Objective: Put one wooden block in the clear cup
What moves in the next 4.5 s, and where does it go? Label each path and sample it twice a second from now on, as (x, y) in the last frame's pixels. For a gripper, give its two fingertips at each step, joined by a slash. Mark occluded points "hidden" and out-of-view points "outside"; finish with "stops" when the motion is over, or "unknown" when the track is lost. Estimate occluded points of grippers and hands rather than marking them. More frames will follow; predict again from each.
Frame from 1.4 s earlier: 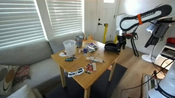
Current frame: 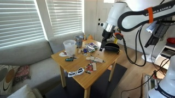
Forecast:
wooden block: (90, 59) (90, 59) (90, 59) (90, 59) (91, 59) (88, 55) (85, 46) (78, 35) (69, 34) (64, 34)
gripper: (102, 46)/(101, 50) (100, 46)/(99, 50) (90, 50)/(89, 56) (87, 55)/(85, 60) (87, 58)/(87, 61) (86, 56)/(85, 58) (83, 45)/(83, 47) (75, 31)/(74, 32) (65, 27)/(63, 28) (63, 33)/(61, 34)

